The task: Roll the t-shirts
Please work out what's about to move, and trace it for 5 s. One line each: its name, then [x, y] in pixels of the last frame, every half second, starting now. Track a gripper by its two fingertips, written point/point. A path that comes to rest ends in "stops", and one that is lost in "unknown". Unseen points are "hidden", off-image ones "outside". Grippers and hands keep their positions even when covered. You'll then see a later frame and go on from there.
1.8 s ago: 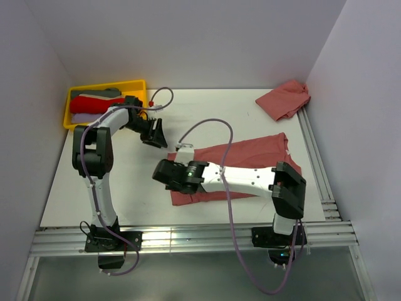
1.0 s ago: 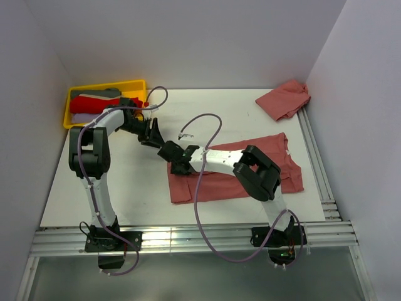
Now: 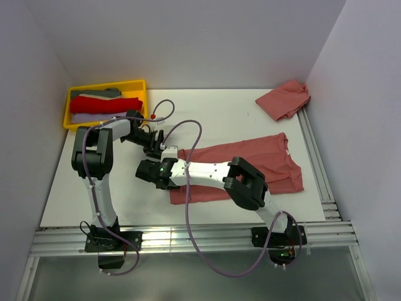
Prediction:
long folded salmon t-shirt: [237, 171] [237, 171] [233, 171] [222, 174] [214, 173] stops
robot's left gripper: [165, 159]/[171, 157] [170, 159]/[174, 158] [171, 159]/[171, 159] [156, 159]/[156, 159] [149, 157]/[149, 157] [149, 155]/[149, 155] [150, 154]/[150, 154] [150, 154]/[150, 154] [150, 154]/[150, 154] [150, 154]/[150, 154] [148, 144]/[154, 146]
robot's right gripper: [166, 183]/[176, 183] [168, 189]/[179, 189] [174, 190]/[175, 190] [157, 191]/[158, 191] [147, 193]/[151, 194] [142, 183]/[151, 184] [148, 176]/[156, 176] [145, 169]/[153, 170] [146, 170]/[154, 171] [149, 172]/[153, 172] [151, 172]/[151, 172]

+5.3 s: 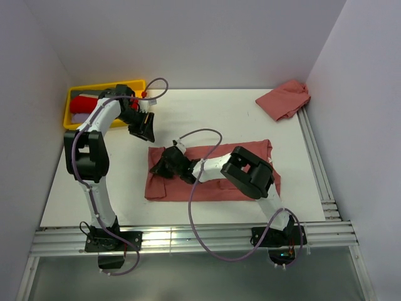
robot's left gripper: [148, 140]/[154, 141] [146, 149]/[152, 150] [150, 157]/[156, 157] [155, 156]/[159, 157] [156, 157]/[160, 158] stops
robot's right gripper: [152, 171]/[152, 171] [156, 171]/[156, 171] [156, 170]/[156, 170] [158, 170]/[159, 171] [163, 167]/[166, 170] [152, 165]/[156, 167] [144, 173]/[148, 174] [153, 180]/[157, 182] [160, 183]/[164, 185] [157, 186]/[162, 187] [161, 188]/[167, 189]

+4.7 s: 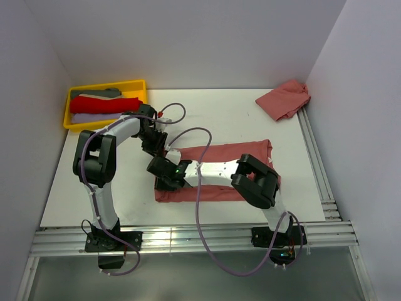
robot's left gripper: [157, 157]/[163, 158] [158, 157]/[162, 159] [158, 157]/[162, 159] [158, 157]/[162, 159] [158, 157]/[162, 159] [157, 157]/[163, 159] [159, 147]/[168, 150] [150, 140]/[158, 141] [154, 159]/[161, 159] [161, 160]/[161, 160] [161, 161]/[161, 161]
robot's right gripper: [158, 187]/[163, 188] [164, 187]/[170, 187] [151, 170]/[158, 170] [152, 173]/[159, 172] [155, 176]/[164, 176] [158, 181]/[166, 180] [161, 181]/[163, 181] [160, 180]/[161, 180] [158, 181]/[159, 182] [159, 178]/[164, 181] [156, 175]/[166, 177]

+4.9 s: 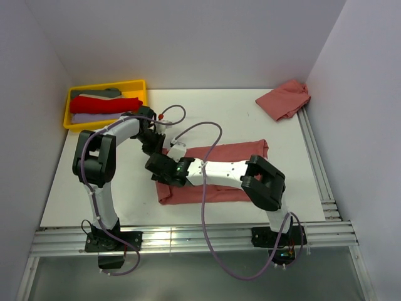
robot's left gripper: [161, 161]/[161, 161] [161, 161]/[161, 161] [161, 160]/[161, 161] [160, 158]/[164, 160] [157, 144]/[164, 146] [159, 163]/[165, 163] [162, 163]/[167, 165] [161, 162]/[166, 165] [161, 162]/[166, 164] [161, 161]/[167, 164] [164, 155]/[171, 159]
robot's right gripper: [156, 175]/[166, 178] [153, 180]/[164, 181] [156, 190]/[165, 190] [163, 192]/[164, 192] [168, 190]/[168, 191] [165, 189]/[165, 190] [162, 185]/[167, 189] [163, 183]/[170, 186] [158, 173]/[165, 173] [163, 177]/[171, 177] [166, 182]/[175, 182]

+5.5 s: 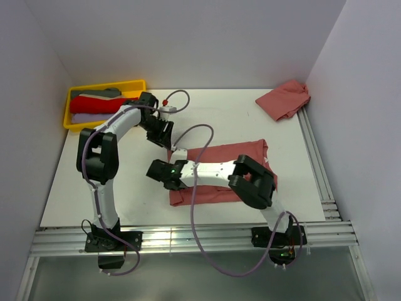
long folded salmon t-shirt: [221, 174] [221, 174] [217, 175] [216, 175] [216, 175] [216, 175] [218, 175] [219, 175] [219, 175] [216, 175] [210, 176]
robot's left gripper: [164, 147]/[171, 149] [161, 152]/[168, 153] [167, 159]/[173, 160] [166, 160]/[171, 162] [166, 160]/[171, 162] [165, 160]/[171, 162] [165, 159]/[172, 162] [166, 151]/[175, 154] [155, 135]/[164, 136] [158, 140]/[165, 140] [160, 151]/[168, 152]
robot's right gripper: [174, 184]/[174, 184] [173, 183]/[174, 183] [166, 179]/[168, 181] [166, 173]/[173, 177] [171, 175]/[174, 176] [164, 174]/[168, 175] [166, 176]/[175, 178] [168, 180]/[178, 181] [172, 182]/[177, 182] [173, 180]/[175, 181] [164, 178]/[165, 180]

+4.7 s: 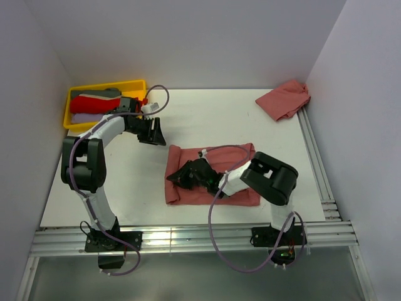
long folded salmon t-shirt: [212, 176] [208, 176] [208, 176] [208, 176] [208, 176] [210, 176] [210, 176] [202, 175] [200, 175] stops
robot's left gripper: [158, 144]/[166, 144] [163, 153]/[170, 155] [165, 156]/[170, 157] [164, 155]/[170, 157] [163, 155]/[171, 158] [163, 146]/[173, 150] [158, 138]/[168, 140] [152, 139]/[162, 141] [152, 150]/[162, 151] [154, 155]/[164, 158] [158, 157]/[168, 161]
robot's right gripper: [168, 178]/[169, 179] [165, 178]/[166, 181] [168, 174]/[173, 178] [160, 168]/[166, 171] [163, 174]/[170, 176] [164, 177]/[174, 179] [170, 178]/[174, 179] [162, 175]/[164, 176] [163, 176]/[166, 178] [166, 177]/[170, 180] [169, 173]/[177, 176]

